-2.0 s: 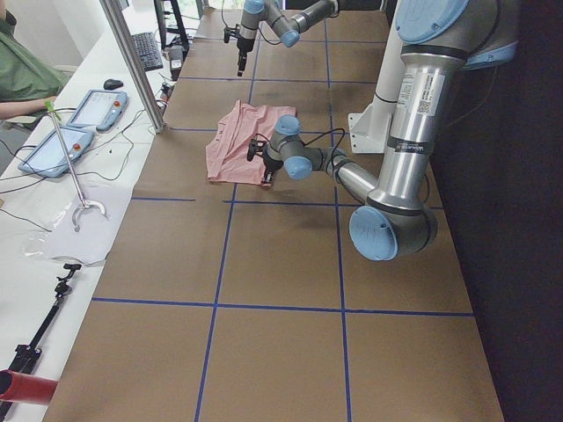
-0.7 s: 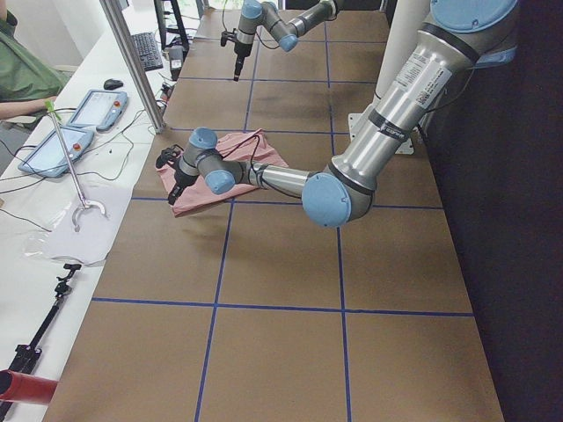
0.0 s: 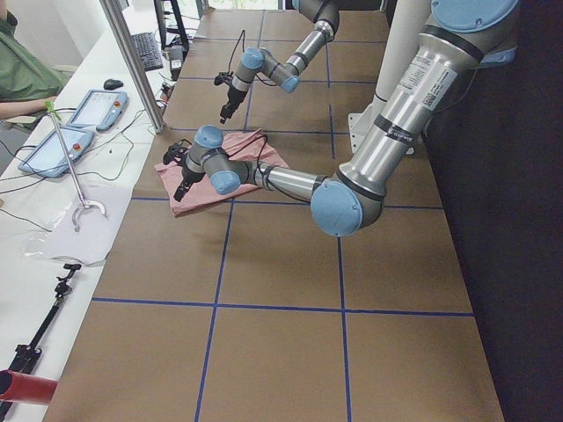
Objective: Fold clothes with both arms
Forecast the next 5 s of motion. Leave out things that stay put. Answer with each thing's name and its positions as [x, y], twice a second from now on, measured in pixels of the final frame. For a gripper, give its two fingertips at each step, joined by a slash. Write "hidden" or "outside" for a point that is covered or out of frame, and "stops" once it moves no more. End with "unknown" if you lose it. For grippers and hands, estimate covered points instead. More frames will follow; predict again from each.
pink shirt: [220, 171] [220, 171] [220, 171] [220, 171] [220, 171] [220, 171] [221, 170] [238, 155] [254, 140] [258, 135] [259, 134]
robot's right gripper: [222, 123]/[229, 118] [226, 134]/[232, 129] [231, 136]/[235, 131] [232, 137]/[237, 131] [234, 137]/[237, 133] [235, 136]/[237, 134] [237, 133]/[237, 133] [253, 124]/[253, 124] [279, 112]/[279, 112] [289, 109]/[289, 106] [296, 108]/[295, 96]

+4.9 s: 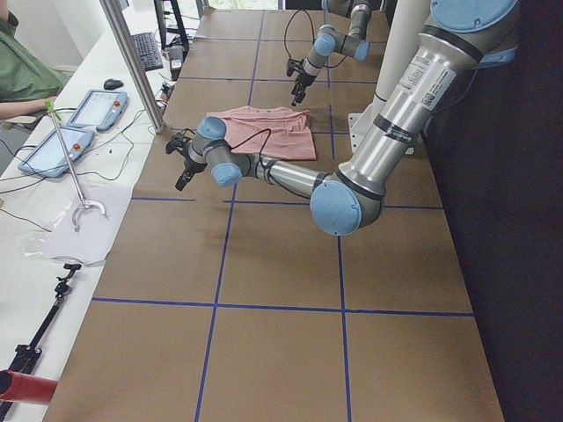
robot's right gripper: [294, 107]/[294, 96] [308, 116]/[303, 104] [307, 114]/[304, 109] [303, 109]/[303, 109] [308, 108]/[308, 108] [312, 110]/[308, 101] [302, 112]/[296, 98] [302, 114]/[297, 100] [301, 111]/[295, 96] [297, 103]/[292, 88] [295, 101]/[290, 86]

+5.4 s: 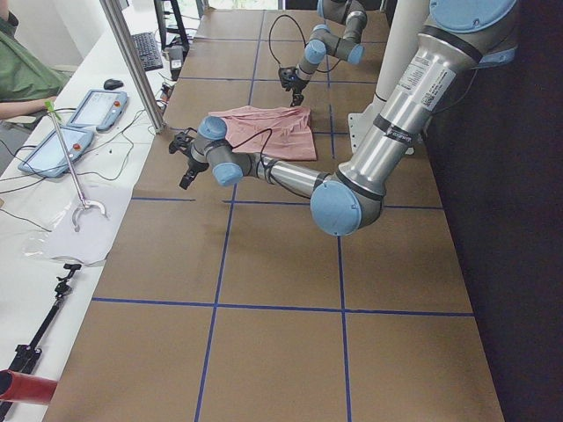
robot's left gripper: [185, 188]/[197, 172] [185, 188]/[197, 173] [185, 189]/[197, 173] [185, 189]/[197, 173] [185, 189]/[198, 173] [185, 189]/[198, 173] [191, 178]/[202, 161] [241, 147]/[245, 127] [291, 146]/[289, 130] [306, 155]/[303, 143] [312, 158]/[310, 147]
robot's right gripper: [291, 111]/[286, 98] [290, 118]/[287, 109] [291, 116]/[290, 112] [291, 113]/[291, 113] [292, 106]/[292, 106] [295, 107]/[292, 99] [282, 104]/[278, 91] [282, 98]/[284, 90] [291, 100]/[296, 96] stops

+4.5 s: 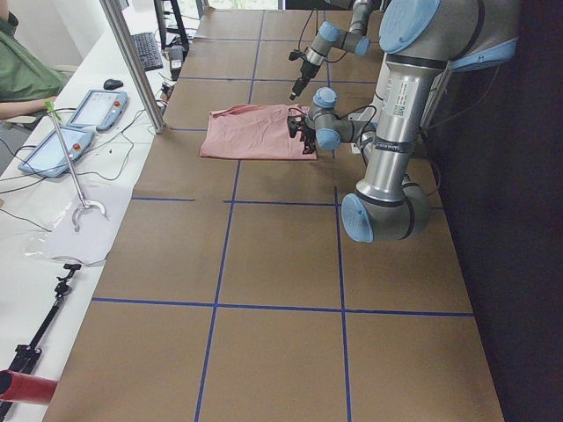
robot's left gripper: [306, 155]/[303, 143] [312, 158]/[310, 147] [314, 160]/[312, 149] [315, 160]/[313, 151] [314, 156]/[314, 154] [314, 152]/[314, 152] stops
robot's right gripper: [292, 100]/[297, 97] [293, 101]/[298, 97] [293, 101]/[298, 97] [293, 101]/[298, 98] [295, 103]/[300, 99] [299, 108]/[304, 104] [301, 113]/[307, 108] [303, 119]/[308, 113] stops

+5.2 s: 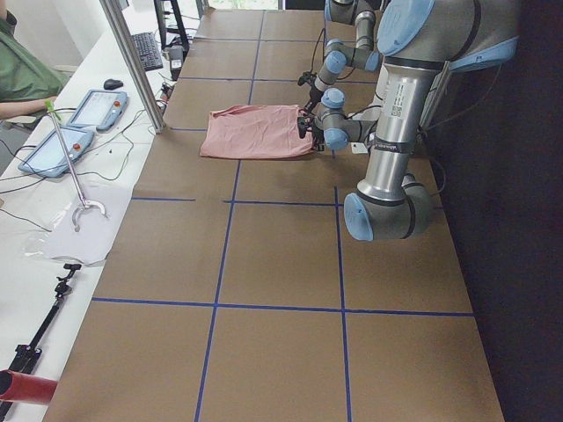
pink shirt: [259, 133] [261, 132] [264, 132] [268, 134] stops
robot's left gripper: [313, 149]/[313, 149] [317, 135]/[317, 135] [331, 113]/[331, 113] [303, 119]/[303, 118] [271, 129]/[271, 128] [259, 144]/[259, 143] [256, 153]/[256, 152] [245, 159]/[250, 145] stops
robot's right gripper: [305, 117]/[306, 117] [308, 107]/[309, 107] [319, 88]/[320, 88] [300, 92]/[301, 92] [271, 99]/[272, 98] [255, 113]/[255, 112] [252, 115]/[253, 114] [251, 117]/[256, 109] [263, 127]/[266, 115] [246, 121]/[249, 106] [226, 100]/[229, 86]

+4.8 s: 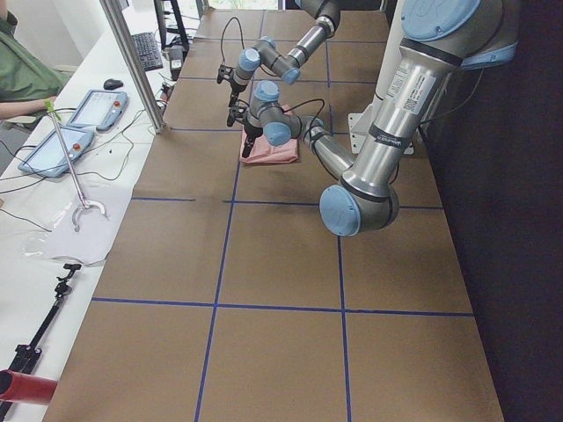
robot's left gripper: [244, 157]/[250, 141] [250, 159]/[253, 143] [251, 169]/[255, 154] [227, 180]/[235, 166] [210, 180]/[220, 167] [196, 195]/[213, 183] [187, 257]/[209, 238] [226, 323]/[240, 292] [249, 327]/[259, 293] [251, 321]/[260, 288] [249, 321]/[260, 288]
robot's right gripper: [231, 108]/[235, 93] [225, 95]/[228, 82] [227, 94]/[229, 81] [229, 93]/[231, 80] [231, 90]/[233, 78] [236, 54]/[234, 44] [250, 22]/[248, 13] [278, 17]/[278, 9] [286, 15]/[286, 7] [285, 11]/[286, 3] [285, 10]/[285, 2]

